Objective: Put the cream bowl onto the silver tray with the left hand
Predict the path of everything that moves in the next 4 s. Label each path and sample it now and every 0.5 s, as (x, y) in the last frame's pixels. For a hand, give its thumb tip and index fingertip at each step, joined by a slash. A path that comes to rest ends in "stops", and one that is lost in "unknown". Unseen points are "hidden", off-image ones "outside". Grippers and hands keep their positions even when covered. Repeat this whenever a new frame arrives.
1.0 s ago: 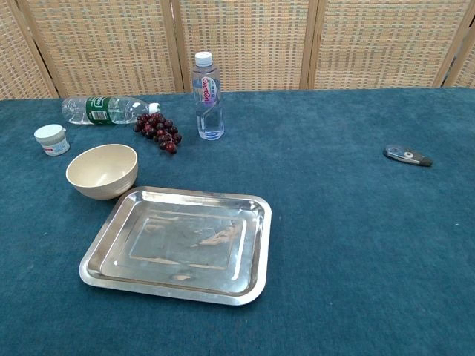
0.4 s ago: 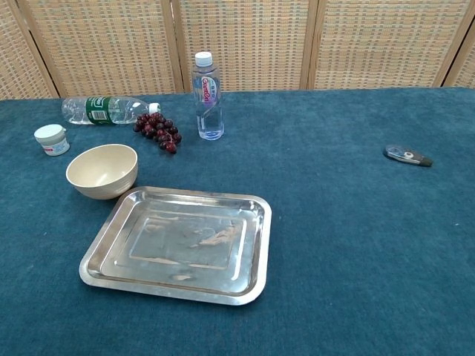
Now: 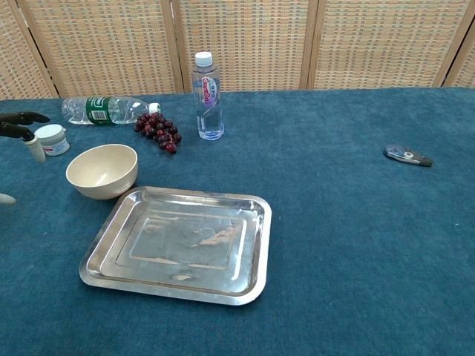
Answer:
cream bowl: (102, 171) (102, 171) (101, 172) (92, 142) (135, 177) (156, 221) (159, 229) stops
left robot hand: (14, 200)/(42, 160) (54, 197)/(73, 171) (71, 188)/(73, 181) (70, 167)/(69, 160) (97, 200)/(96, 192) (117, 245)/(119, 237) (96, 238)/(171, 152) (30, 192)/(79, 98) outside

